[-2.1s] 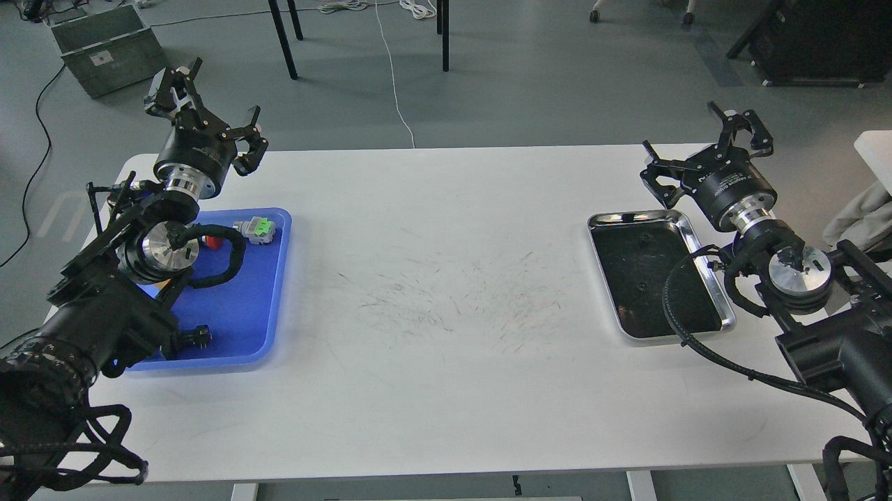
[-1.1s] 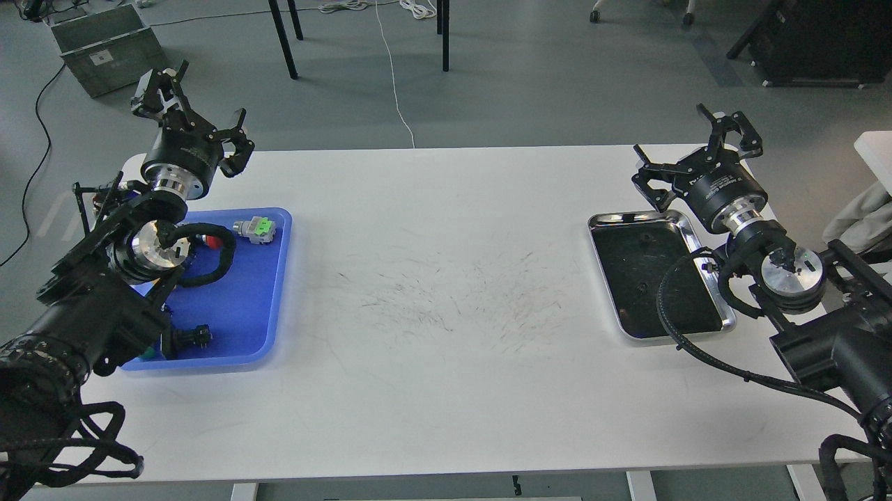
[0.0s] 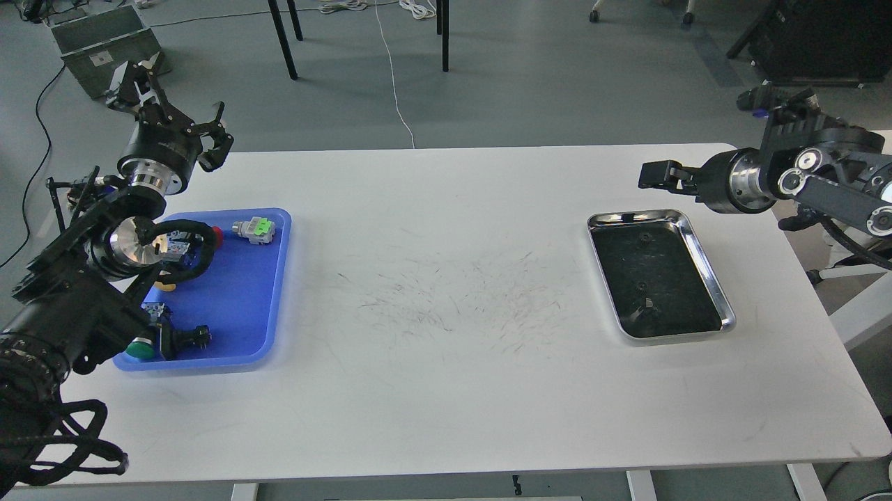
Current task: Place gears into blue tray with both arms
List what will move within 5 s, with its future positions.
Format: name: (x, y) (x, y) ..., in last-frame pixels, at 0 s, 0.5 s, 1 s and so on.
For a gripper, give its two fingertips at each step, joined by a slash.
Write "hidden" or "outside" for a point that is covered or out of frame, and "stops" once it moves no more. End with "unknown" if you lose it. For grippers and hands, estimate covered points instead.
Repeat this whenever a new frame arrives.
small black gear: (645, 238) (645, 238) (645, 238) hidden hidden hidden hidden hidden (626, 245) (625, 241) (605, 203)
robot's right gripper: (645, 179)/(696, 195) (645, 218)/(699, 219) (634, 225)/(685, 227) (622, 230)/(671, 232) (631, 232)/(673, 233) (631, 236)/(666, 235) (620, 235)/(655, 233) (618, 242)/(652, 240) (629, 244)/(659, 243) (645, 243)/(646, 243) (631, 186)/(632, 186)

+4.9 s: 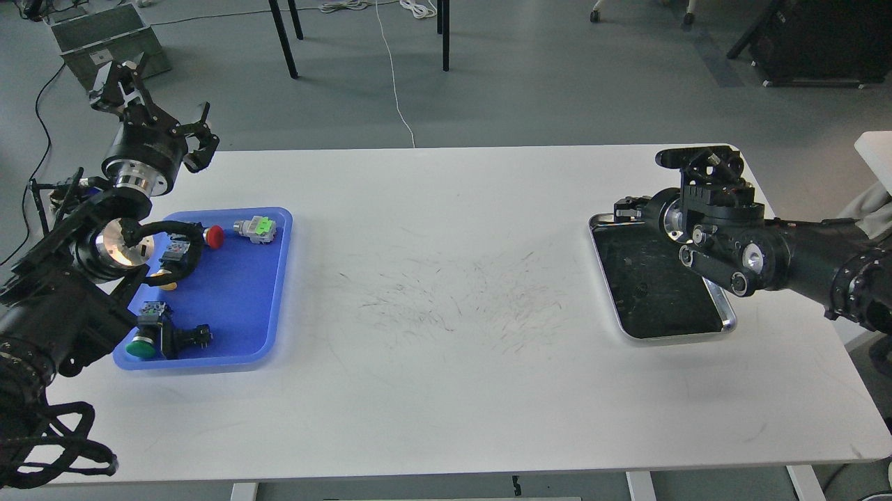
small black gear: (619, 210) (492, 142) (456, 223) (423, 299) (430, 300) stops
robot's left gripper: (148, 60)/(205, 103) (138, 52)/(196, 96) (136, 50)/(195, 95) (139, 52)/(197, 96) (138, 53)/(197, 97) (131, 54)/(190, 98) (140, 35)/(193, 86) (264, 61)/(269, 112) (390, 202)/(353, 197) (437, 291)/(399, 262) (443, 305)/(422, 287)
robot's right gripper: (636, 199)/(637, 199) (506, 134)/(507, 134) (442, 192)/(444, 192) (427, 295)/(429, 295) (415, 297)/(452, 293) (411, 208)/(458, 217) (485, 80)/(484, 138) (696, 97)/(640, 137) (753, 130)/(691, 165) (765, 153)/(701, 182) (762, 151)/(698, 181)

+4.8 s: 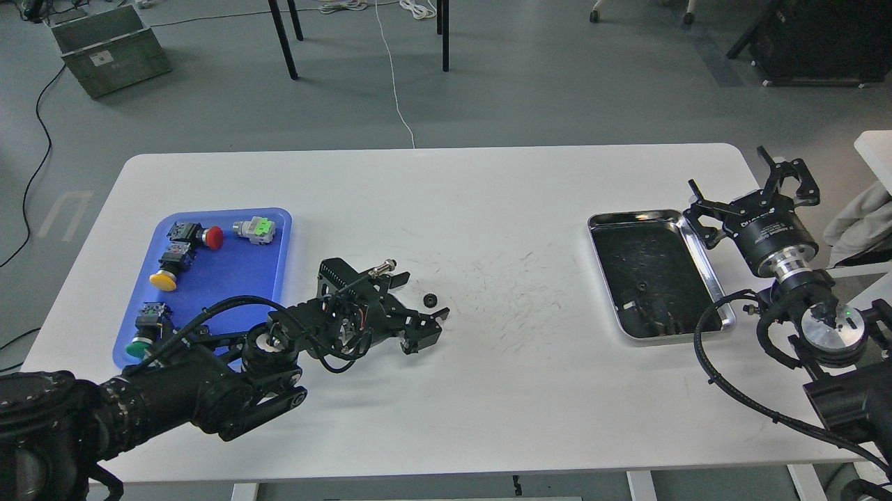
small black gear: (431, 301) (431, 301) (377, 234) (246, 228) (225, 253) (225, 265) stops
robot's left gripper: (449, 311)/(415, 281) (436, 305)/(433, 302) (407, 248)/(404, 246) (233, 207)/(228, 206) (233, 247)/(226, 247) (250, 260)/(200, 258) (229, 116)/(181, 128) (243, 36)/(259, 95) (234, 85)/(270, 136) (243, 99)/(277, 148) (245, 99)/(274, 149)
robot's right gripper: (761, 152)/(698, 181) (761, 154)/(698, 183) (760, 151)/(697, 181) (756, 150)/(693, 180) (755, 146)/(692, 177) (757, 150)/(694, 180) (754, 137)/(691, 169) (720, 87)/(666, 138) (698, 50)/(697, 116) (686, 221)/(737, 229) (643, 267)/(691, 264)

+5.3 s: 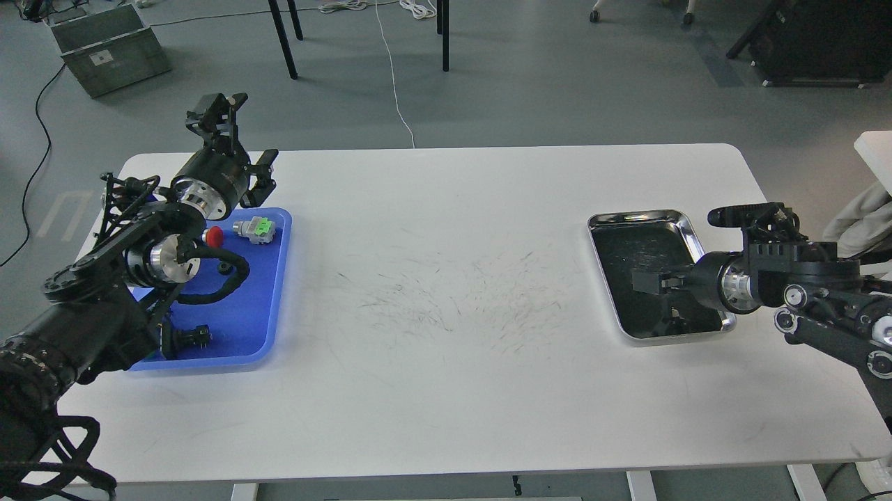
small black gear: (641, 287) (641, 287) (641, 285) (644, 247) (631, 70) (496, 99) (468, 160) (439, 223) (396, 299) (376, 340) (391, 330)
robot's left gripper: (244, 99)/(274, 149) (240, 96)/(271, 146) (238, 95)/(269, 145) (235, 93)/(266, 143) (236, 86)/(268, 136) (236, 81)/(268, 132) (233, 80)/(265, 132) (237, 81)/(269, 132) (235, 79)/(268, 131) stops
robot's right gripper: (636, 276)/(681, 272) (629, 292)/(665, 287) (646, 293)/(652, 292) (645, 264)/(646, 264) (657, 53)/(658, 53) (485, 93)/(487, 94) (475, 150)/(477, 150) (452, 224)/(455, 224) (392, 287)/(397, 288) (369, 349)/(381, 349) (383, 331)/(409, 333)

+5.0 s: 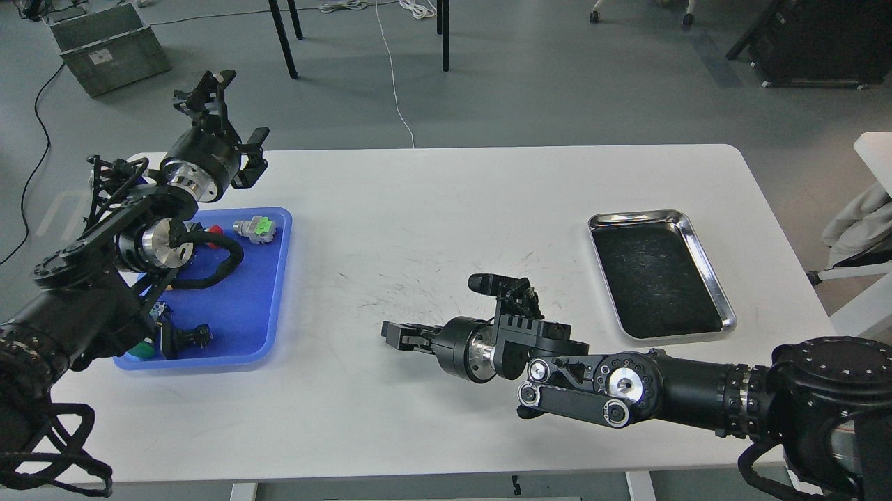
small black gear: (392, 330) (392, 330) (392, 330) (392, 330) (392, 330) (392, 330) (392, 330) (362, 319) (269, 286) (214, 274) (216, 296)
robot's left gripper: (233, 75)/(265, 127) (216, 69)/(248, 121) (207, 39)/(236, 96) (311, 74)/(297, 121) (387, 230)/(344, 215) (392, 331)/(358, 297) (408, 335)/(385, 314) (393, 334)/(390, 332) (284, 212)/(281, 211) (219, 275)/(216, 274) (223, 294)/(216, 292)
robot's right gripper: (383, 331)/(409, 333) (382, 203)/(419, 223) (507, 15)/(495, 77) (717, 70)/(663, 113) (774, 114)/(712, 146) (765, 127)/(706, 159) (761, 134)/(702, 165) (761, 136)/(702, 167) (752, 134)/(695, 167) stops

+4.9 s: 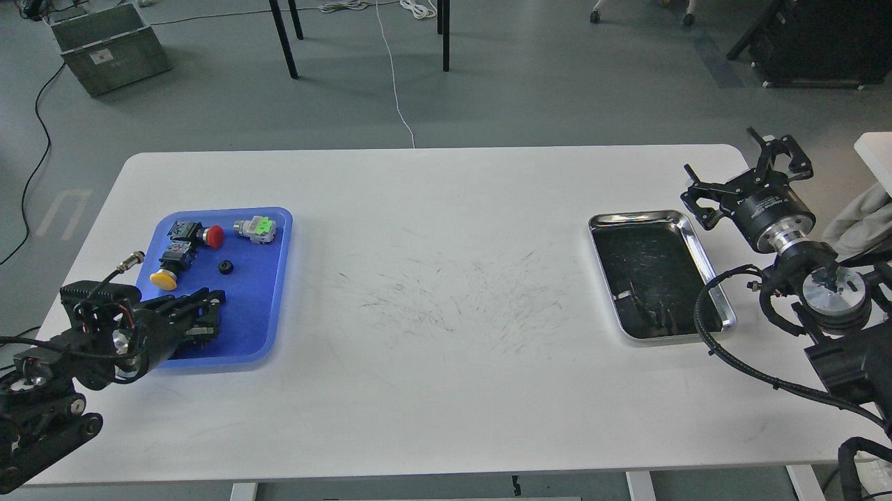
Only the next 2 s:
robot's left gripper: (223, 293)/(217, 292) (241, 284)/(191, 277) (211, 60)/(198, 107) (232, 80)/(262, 133) (225, 63)/(272, 111)
robot's right gripper: (752, 133)/(693, 166) (752, 130)/(693, 164) (727, 79)/(669, 121) (681, 80)/(627, 122) (665, 99)/(608, 138)

